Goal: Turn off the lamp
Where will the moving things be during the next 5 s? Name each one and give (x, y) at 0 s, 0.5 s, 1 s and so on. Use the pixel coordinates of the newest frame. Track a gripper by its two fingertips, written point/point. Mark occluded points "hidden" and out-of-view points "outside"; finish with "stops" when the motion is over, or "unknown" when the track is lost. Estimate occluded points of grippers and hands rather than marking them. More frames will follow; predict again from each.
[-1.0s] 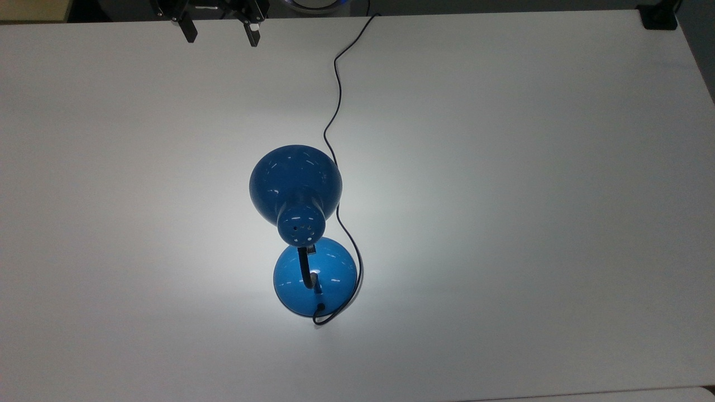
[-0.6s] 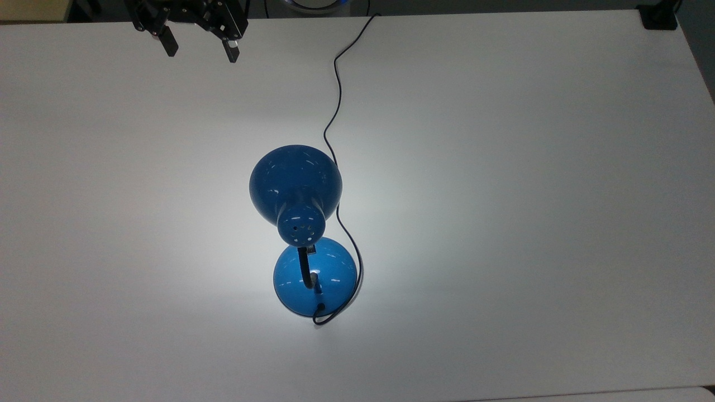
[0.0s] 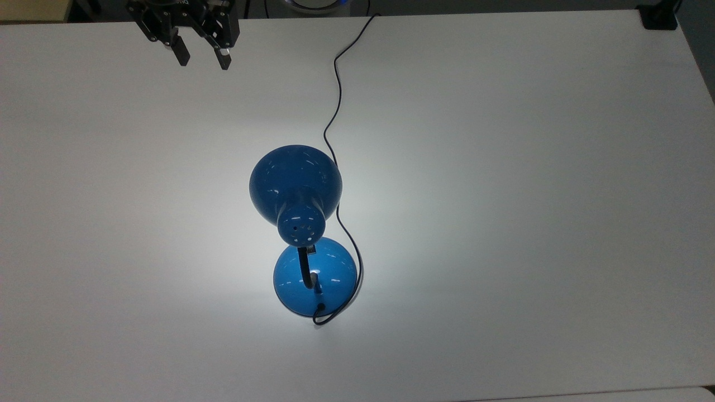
black robot gripper: (184, 64)/(226, 68) (208, 81)/(214, 82) (228, 131)/(233, 132) (243, 175)/(248, 175) (261, 200)/(267, 200) (272, 223)/(277, 223) (287, 236)/(293, 236) (298, 245)/(304, 245) (306, 246)/(312, 246) (308, 250)/(314, 250) (309, 251)/(315, 251)

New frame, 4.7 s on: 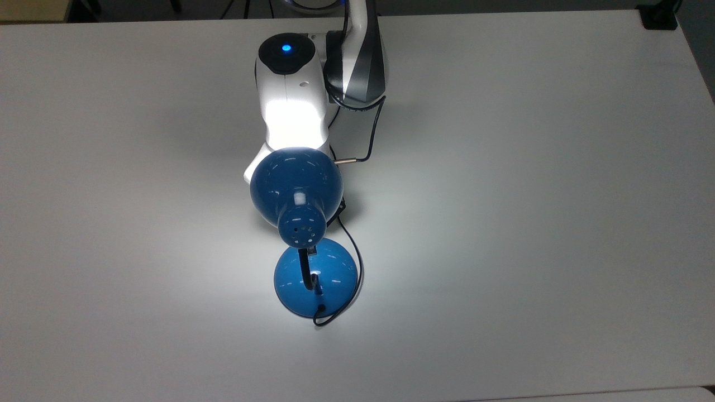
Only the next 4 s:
black robot gripper: (309, 252)/(315, 252) (309, 251)/(314, 251) (308, 249)/(314, 249) (309, 248)/(315, 248) (310, 254)/(316, 254) (309, 254)/(315, 254) (303, 219)/(312, 219) (284, 139)/(304, 138) (240, 73)/(302, 74)

